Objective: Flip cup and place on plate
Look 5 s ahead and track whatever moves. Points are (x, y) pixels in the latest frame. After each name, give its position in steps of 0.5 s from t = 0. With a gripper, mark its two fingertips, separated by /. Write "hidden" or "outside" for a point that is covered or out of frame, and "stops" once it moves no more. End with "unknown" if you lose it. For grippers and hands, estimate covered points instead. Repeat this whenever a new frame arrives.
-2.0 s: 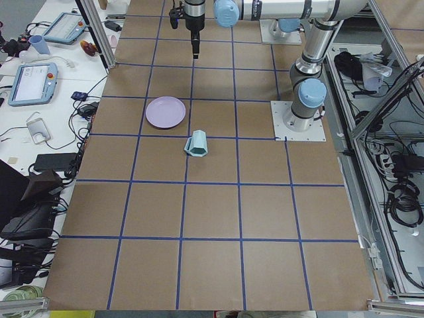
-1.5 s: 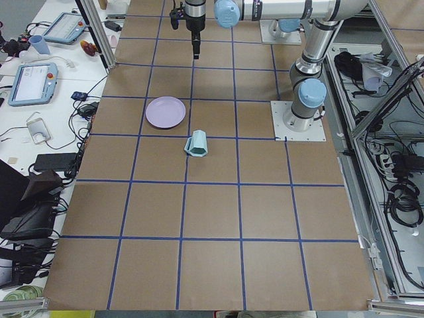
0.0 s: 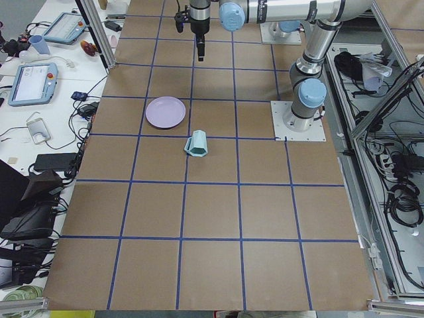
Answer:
black two-finger gripper: (201, 61)/(201, 57) (199, 66)/(200, 62) (197, 73)/(199, 68) (195, 98)/(197, 92) (193, 122)/(194, 116) (191, 142)/(193, 136) (190, 153)/(193, 146) (190, 159)/(193, 151) (191, 157)/(194, 148) (193, 153)/(195, 146) (193, 150)/(194, 144)

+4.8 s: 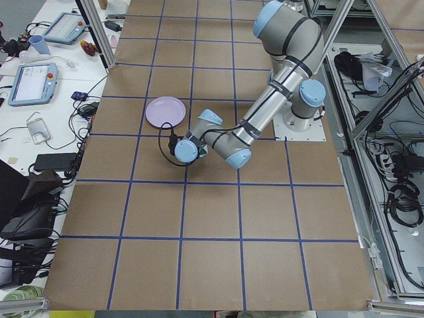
mint green faceted cup: (197, 144) (195, 143) (189, 140) (175, 130) (167, 121) (164, 114) (162, 107) stops
black two-finger gripper: (194, 152)/(195, 145) (193, 148)/(193, 143) (187, 140)/(187, 137) (173, 127)/(174, 123) (166, 116)/(166, 113) (164, 108)/(164, 105) (163, 101)/(163, 97) (162, 94)/(162, 90) (162, 88)/(161, 84) (162, 82)/(160, 77) (167, 74)/(165, 68)

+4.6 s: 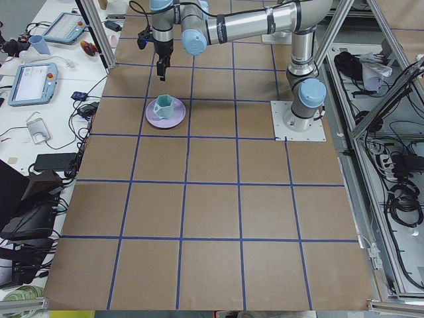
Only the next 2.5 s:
black two-finger gripper: (162, 81)/(160, 75) (168, 72)/(166, 66) (174, 63)/(172, 57) (177, 61)/(176, 56) (180, 61)/(178, 56) (182, 61)/(180, 56)

